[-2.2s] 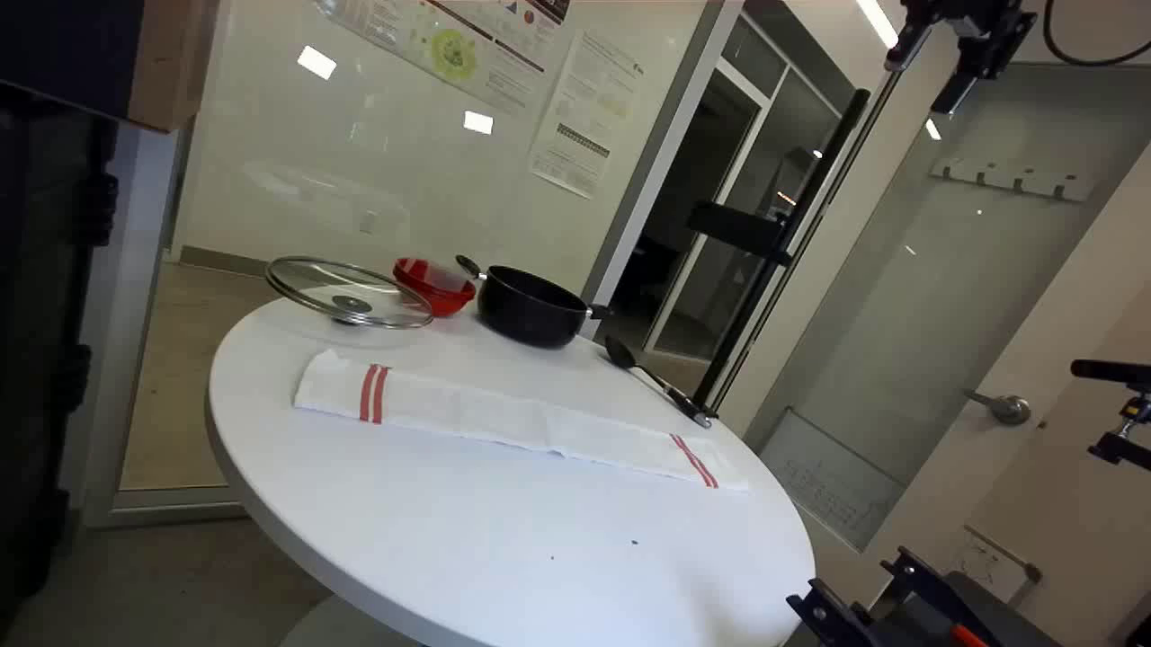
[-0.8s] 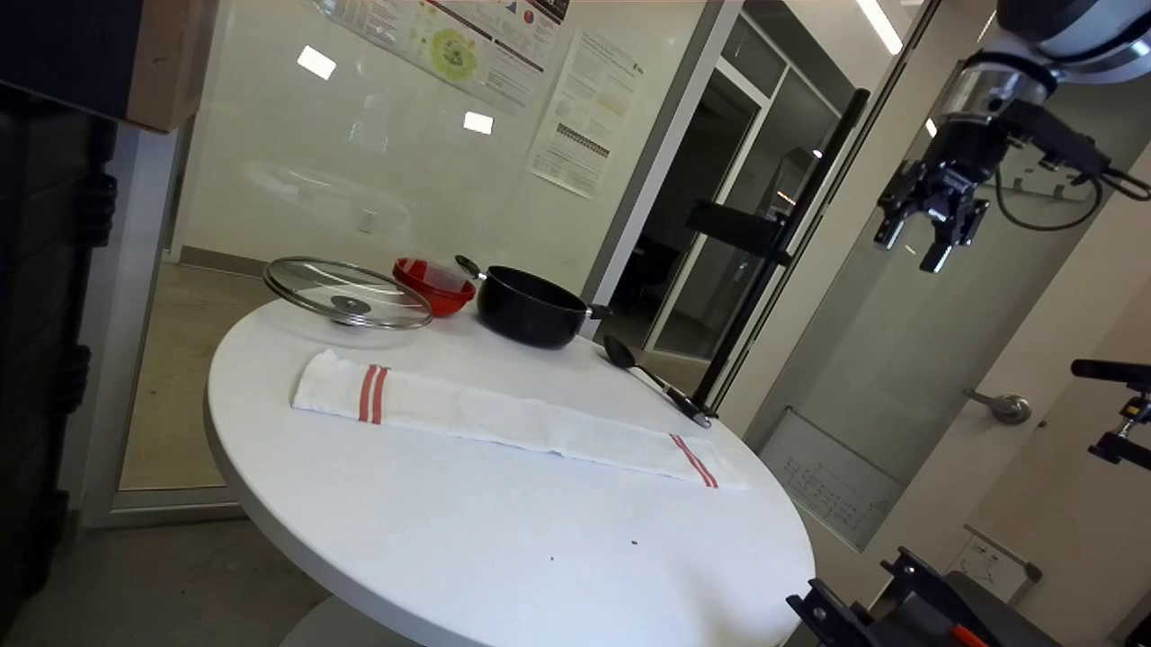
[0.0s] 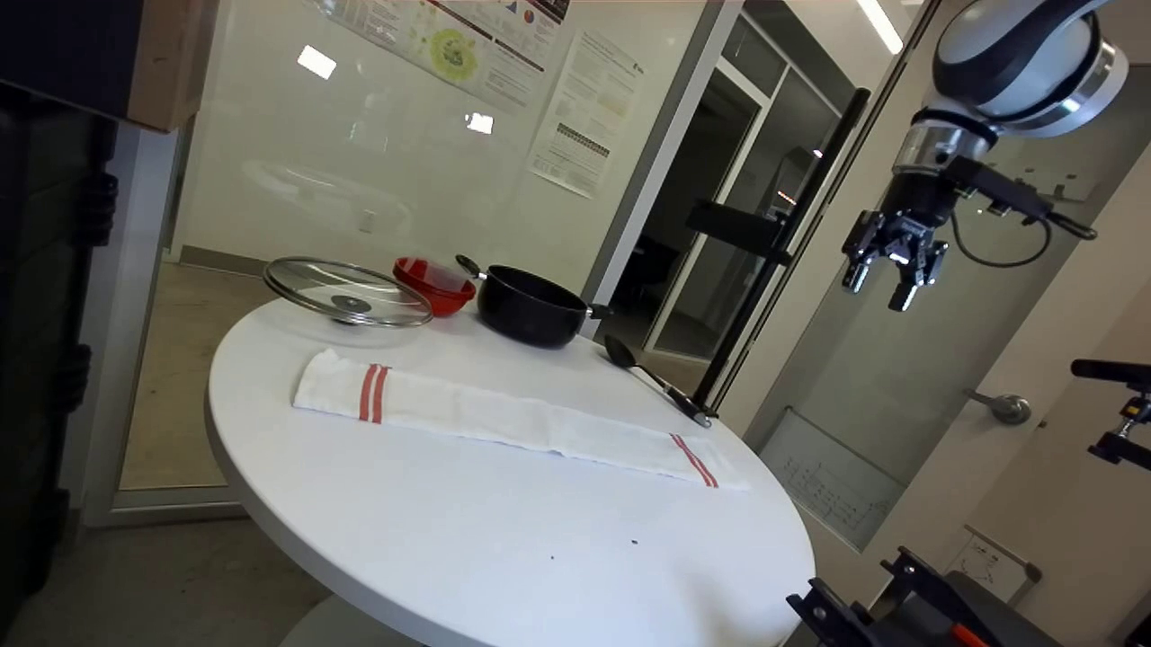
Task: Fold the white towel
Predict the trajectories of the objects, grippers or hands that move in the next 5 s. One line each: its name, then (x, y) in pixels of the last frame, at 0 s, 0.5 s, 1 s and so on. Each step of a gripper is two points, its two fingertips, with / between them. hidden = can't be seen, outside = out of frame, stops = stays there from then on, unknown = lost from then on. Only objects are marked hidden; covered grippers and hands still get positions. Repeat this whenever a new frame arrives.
gripper: (894, 309)/(850, 295) (835, 372)/(792, 365) (818, 401)/(773, 398) (818, 429)/(773, 429) (794, 441)/(757, 444) (768, 448)/(730, 450) (742, 450)/(709, 450) (725, 456)/(712, 455) (733, 462)/(710, 461) (722, 458)/(718, 458) (733, 434)/(729, 434)

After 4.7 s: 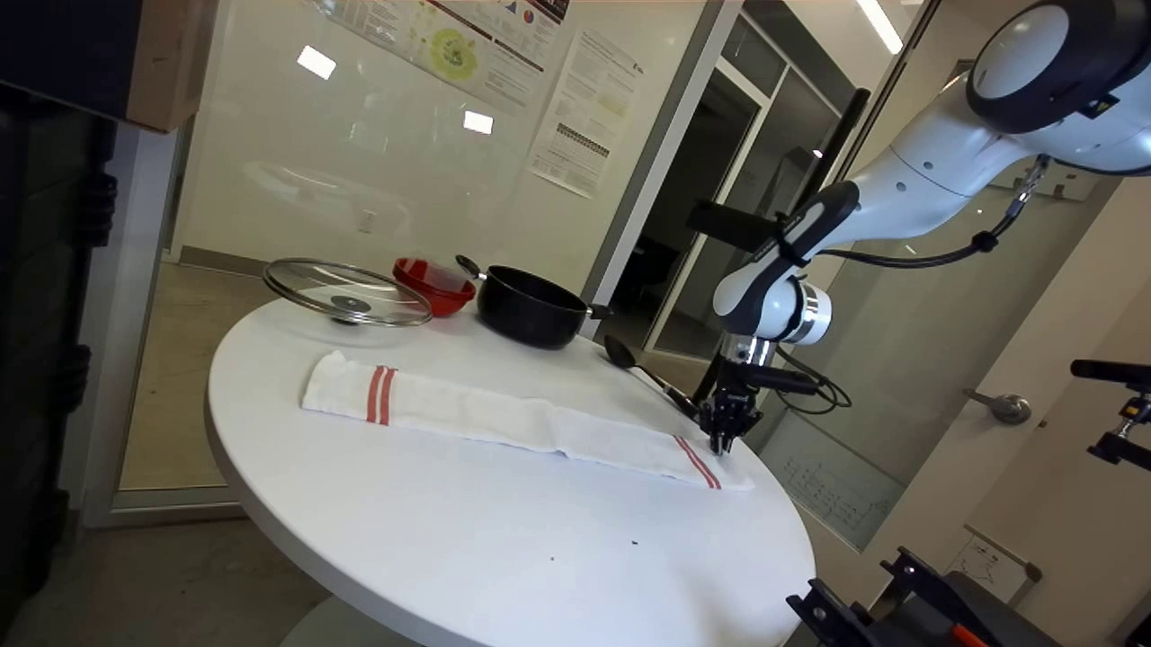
white towel with red stripes: (527, 424) (540, 426) (582, 434) (644, 440) (650, 437) (638, 431) (614, 419) (600, 413) (586, 415) stops
gripper: (722, 456)/(718, 456) (742, 421)/(737, 421) (768, 403)/(764, 403) (809, 393)/(804, 392) (807, 380)/(802, 379) (723, 349)/(719, 348) (673, 318)/(669, 317) (628, 315)/(625, 313) (586, 333)/(582, 331) (569, 344)/(564, 342) (562, 347)/(557, 345)

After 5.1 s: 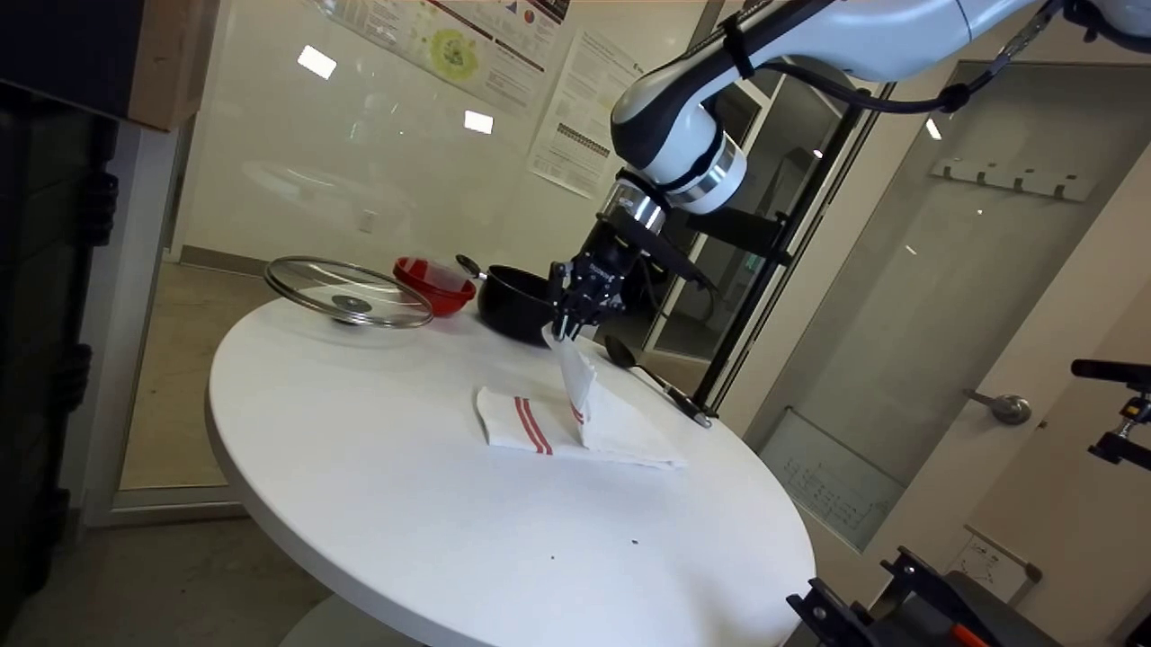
gripper: (561, 347)/(556, 344) (545, 361)/(540, 358) (547, 405)/(542, 403) (529, 394)/(524, 392) (518, 388)/(512, 387) (514, 395)/(509, 394) (504, 392)/(499, 391) (515, 391)/(492, 389) (523, 384)/(478, 378) (529, 386)/(482, 381) (597, 374)/(555, 371)

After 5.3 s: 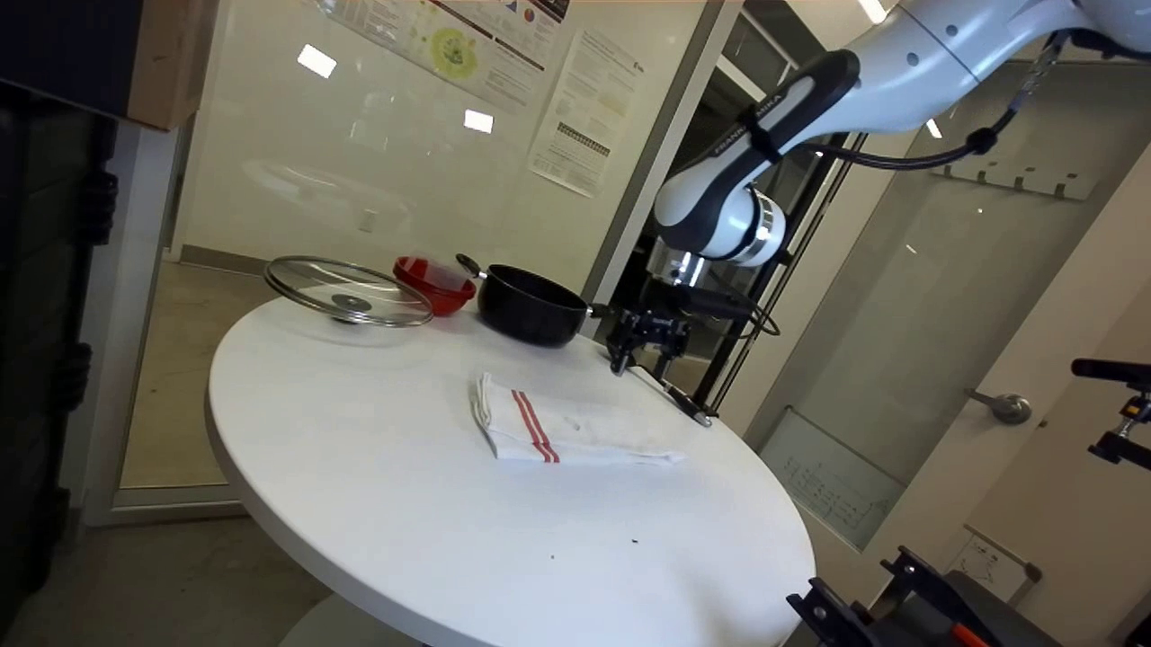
white towel with red stripes: (570, 430) (570, 430) (570, 430) (570, 430) (570, 430) (571, 430) (575, 430) (577, 427) (593, 409) (591, 403) (583, 406)
gripper: (653, 378)/(614, 377) (686, 388)/(649, 387) (687, 395)/(648, 391) (689, 405)/(651, 402) (685, 426)/(646, 424) (683, 439)/(649, 438) (666, 441)/(653, 441) (655, 430)/(652, 430) (660, 375)/(658, 374) (642, 355)/(640, 354) (593, 366)/(590, 365)

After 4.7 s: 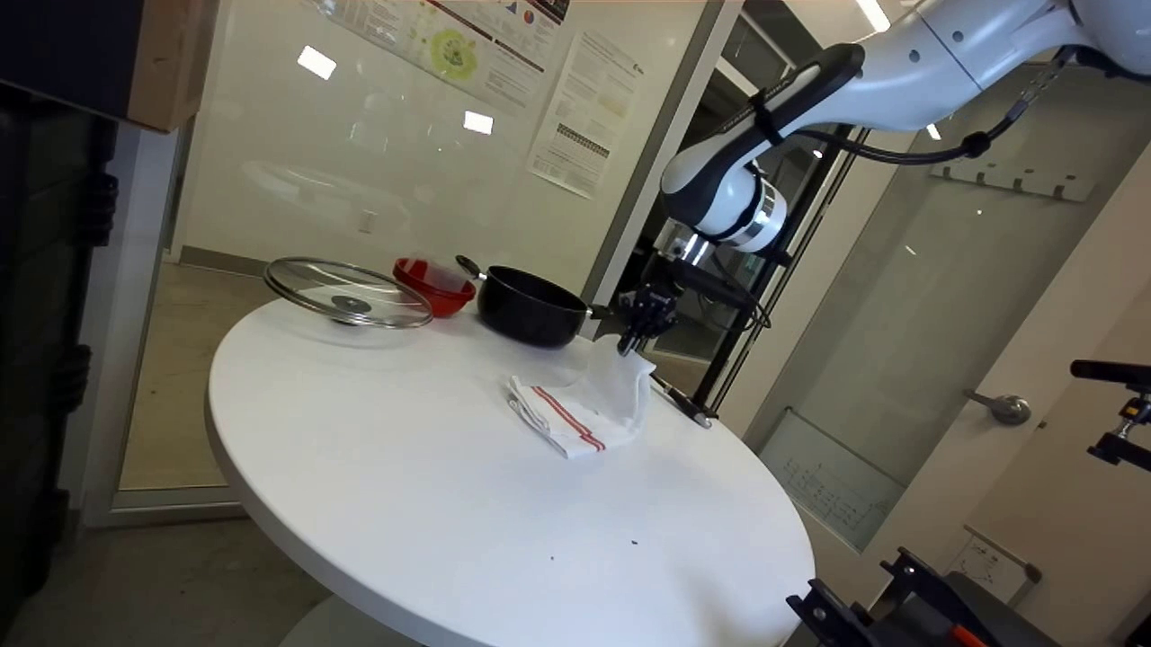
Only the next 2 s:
white towel with red stripes: (588, 403) (581, 408) (573, 414) stops
gripper: (624, 356)/(622, 355) (584, 373)/(581, 373) (578, 398)/(569, 398) (583, 405)/(552, 403) (610, 379)/(577, 381)

